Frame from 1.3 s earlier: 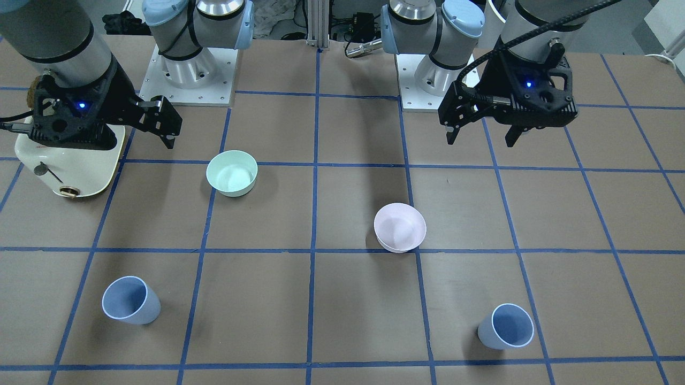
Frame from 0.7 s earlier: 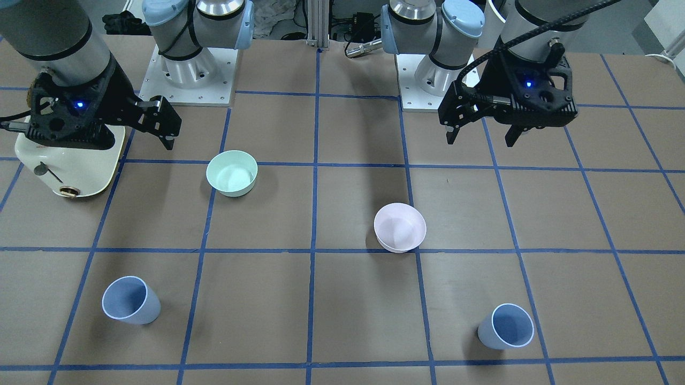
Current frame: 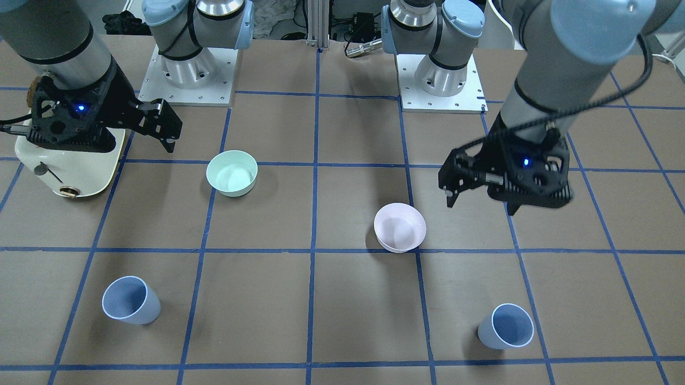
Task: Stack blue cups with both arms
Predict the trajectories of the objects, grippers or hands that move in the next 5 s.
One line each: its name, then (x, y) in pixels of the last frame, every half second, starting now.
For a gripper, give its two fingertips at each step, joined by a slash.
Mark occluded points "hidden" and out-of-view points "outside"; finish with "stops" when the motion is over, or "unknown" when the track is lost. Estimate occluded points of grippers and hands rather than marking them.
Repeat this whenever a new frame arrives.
blue cup: (505, 327) (505, 327) (505, 327) hidden hidden (350, 298) (339, 292) (326, 285) (312, 277) stops
blue cup: (132, 301) (132, 301) (132, 301) (132, 301) (132, 301) (132, 301) (144, 289) (159, 275) (175, 260) (228, 253) (286, 248)
robot's left gripper: (505, 211)/(450, 204) (506, 308)/(456, 298) (503, 327)/(464, 320) (486, 328)/(482, 327) (463, 327)/(461, 326) (351, 301)/(348, 301) (303, 274)/(300, 274) (324, 263)/(292, 258) (379, 171)/(332, 162) (449, 110)/(399, 105) (473, 137)/(420, 132)
robot's right gripper: (171, 149)/(116, 146) (157, 183)/(101, 180) (114, 255)/(57, 253) (103, 294)/(51, 294) (120, 294)/(71, 295) (123, 296)/(89, 297) (106, 295)/(103, 295) (98, 281)/(95, 281) (143, 259)/(140, 259) (234, 240)/(231, 240) (283, 232)/(280, 231)

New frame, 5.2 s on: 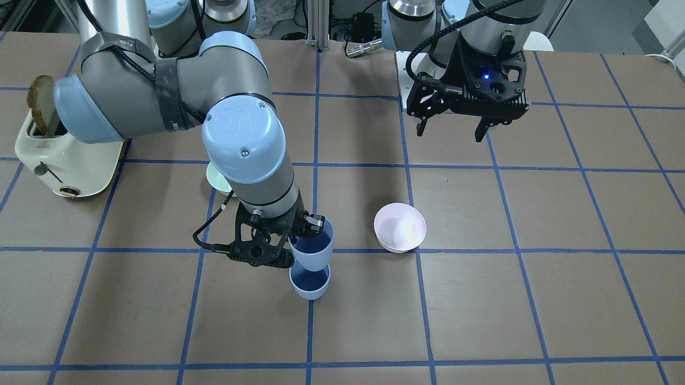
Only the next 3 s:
blue cup: (311, 245) (311, 248) (311, 250) (310, 255) (309, 261) (307, 267) (307, 268)
robot's right gripper: (292, 236)/(289, 236) (295, 241)/(292, 241) (293, 243)/(290, 243) (291, 247)/(288, 247) (297, 251)/(279, 248) (270, 248)/(225, 239) (197, 206)/(143, 198)

